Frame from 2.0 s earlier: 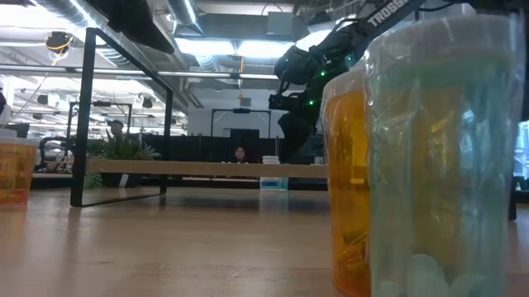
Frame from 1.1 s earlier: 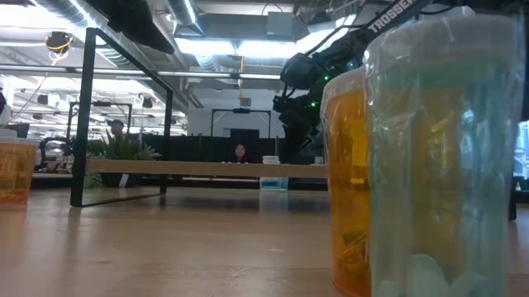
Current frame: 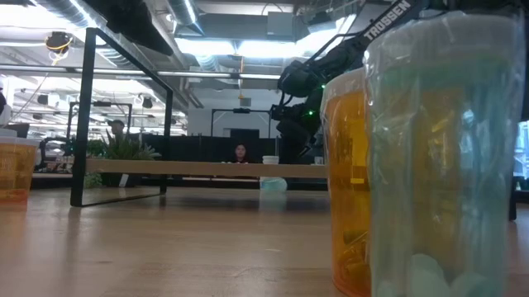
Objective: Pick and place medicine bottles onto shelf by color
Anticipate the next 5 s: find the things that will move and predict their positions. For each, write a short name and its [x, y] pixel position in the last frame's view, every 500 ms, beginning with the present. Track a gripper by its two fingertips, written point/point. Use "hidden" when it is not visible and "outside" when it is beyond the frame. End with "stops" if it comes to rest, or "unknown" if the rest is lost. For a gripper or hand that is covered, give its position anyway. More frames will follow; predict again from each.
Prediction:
robot's left gripper: [171, 53]/[171, 53] [171, 53]/[171, 53] [172, 52]/[172, 52] [203, 40]/[203, 40] [235, 53]/[235, 53] [258, 98]/[258, 98] [259, 143]/[259, 143] [266, 143]/[266, 143] stops
robot's right gripper: [278, 164]/[283, 163] [283, 168]/[285, 166] [278, 159]/[277, 155] [288, 128]/[286, 127] [311, 87]/[308, 90] [331, 17]/[326, 25] [341, 2]/[333, 10] [341, 2]/[334, 11] [341, 2]/[334, 11] [339, 10]/[335, 17] [333, 13]/[332, 18]

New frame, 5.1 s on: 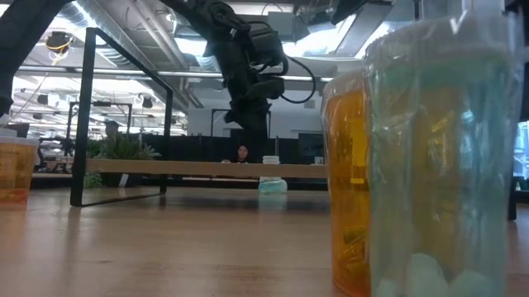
teal pill bottle with white cap: [273, 186] [273, 186] [273, 186] [273, 186] [273, 186] [273, 186] [273, 186] [273, 186] [273, 186] [273, 186] [274, 154]
robot's left gripper: [265, 144]/[265, 144] [265, 144]/[265, 144] [262, 145]/[270, 141] [262, 161]/[277, 158] [262, 183]/[277, 182] [265, 183]/[279, 186] [263, 188]/[275, 191] [265, 189]/[275, 191] [268, 189]/[272, 190] [269, 189]/[274, 191] [270, 158]/[274, 159]

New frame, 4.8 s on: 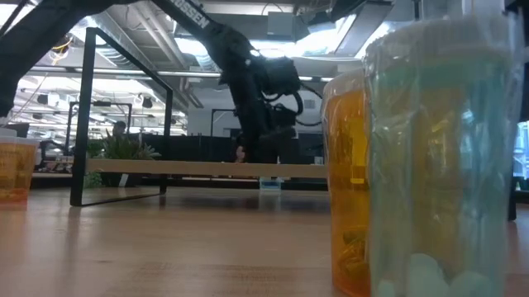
teal pill bottle with white cap: [275, 172] [273, 126] [264, 70] [251, 40] [237, 10] [226, 4] [216, 3] [216, 3] [218, 2] [220, 1] [223, 0]
robot's left gripper: [269, 174]/[273, 175] [270, 127]/[274, 127] [265, 76]/[269, 76] [256, 48]/[261, 48] [238, 12]/[242, 11] [220, 11]/[223, 9] [220, 11]/[223, 9] [222, 10]/[224, 8] [223, 10]/[225, 7] [223, 9]/[226, 6] [227, 2]/outside
robot's right gripper: [329, 10]/[329, 15] [328, 9]/[328, 14] [328, 9]/[328, 14] [323, 3]/[322, 9] outside outside outside outside stops

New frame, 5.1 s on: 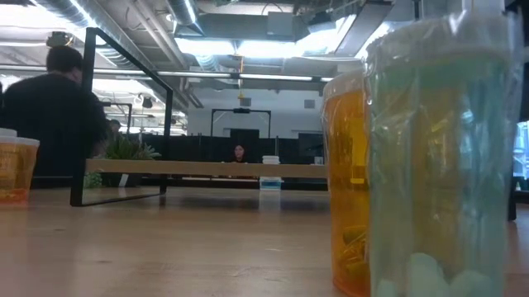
teal pill bottle with white cap: [223, 0] hidden hidden hidden [242, 10] [263, 27] [303, 37] [312, 49] [316, 77] [322, 108] [330, 136]
robot's left gripper: [228, 0]/outside [228, 1]/outside [228, 1]/outside [229, 5]/[232, 2] outside outside outside [171, 12]/[169, 6] [167, 12]/[163, 3] [165, 20]/[160, 10] outside
robot's right gripper: outside outside outside outside [241, 2]/outside [264, 16]/[262, 17] [310, 21]/[310, 27] [314, 28]/[315, 36] [319, 60]/[320, 68] [318, 94]/[320, 99] [332, 120]/[334, 124]

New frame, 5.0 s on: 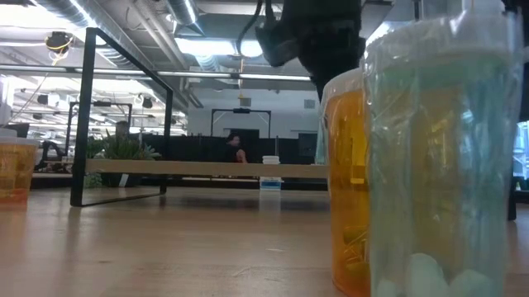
teal pill bottle with white cap: [330, 136] [331, 138] [328, 137] [325, 137] [325, 137] [324, 137] [322, 137] stops
robot's left gripper: outside outside outside outside outside outside outside outside [143, 9]/outside [92, 39]/[81, 28] outside
robot's right gripper: [332, 120]/[334, 124] [334, 124]/[335, 128] [328, 126]/[329, 131] [323, 127]/[325, 131] [322, 124]/[324, 131] [325, 119]/[326, 126] [321, 99]/[323, 107] [313, 71]/[315, 80] [316, 41]/[318, 50] [326, 14]/[324, 23] outside

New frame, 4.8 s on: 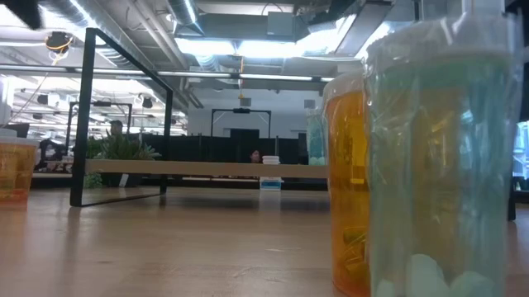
robot's left gripper: [25, 26]/outside outside outside outside outside outside outside outside outside [17, 49]/outside [31, 64]/[9, 50]
robot's right gripper: outside/[330, 9] outside outside outside outside outside outside outside outside outside outside

